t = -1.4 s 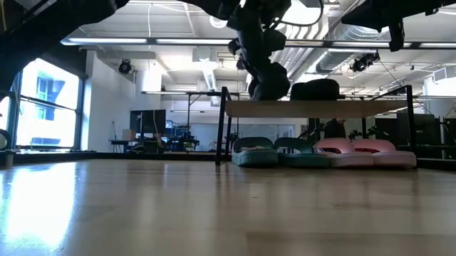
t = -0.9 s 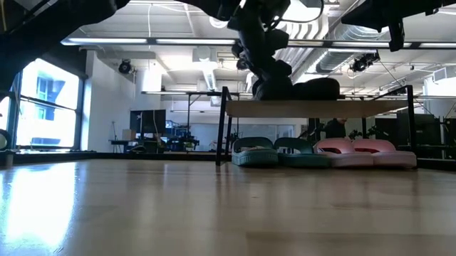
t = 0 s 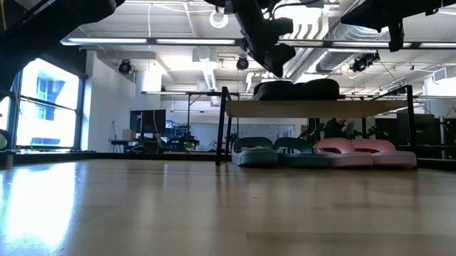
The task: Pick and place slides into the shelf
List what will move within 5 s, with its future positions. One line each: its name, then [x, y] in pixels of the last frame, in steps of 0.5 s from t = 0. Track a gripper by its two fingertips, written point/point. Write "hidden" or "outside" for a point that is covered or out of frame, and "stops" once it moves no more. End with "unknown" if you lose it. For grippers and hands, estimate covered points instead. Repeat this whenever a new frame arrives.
robot's left gripper: [272, 71]/[281, 77] [280, 54]/[284, 54] [294, 21]/[290, 16] outside outside outside outside outside outside outside [114, 7]/[114, 7]
robot's right gripper: [340, 19]/[340, 19] [348, 9]/[348, 9] outside outside outside outside outside outside outside outside outside

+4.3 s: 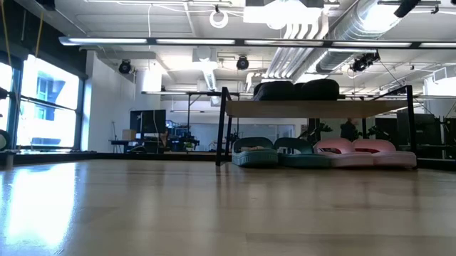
robot's left gripper: outside [110, 3]/[110, 3] [120, 18]/[120, 18] [124, 36]/[124, 36] [127, 68]/[127, 68] stops
robot's right gripper: outside outside outside outside [358, 20]/[358, 20] [349, 76]/[349, 76] stops

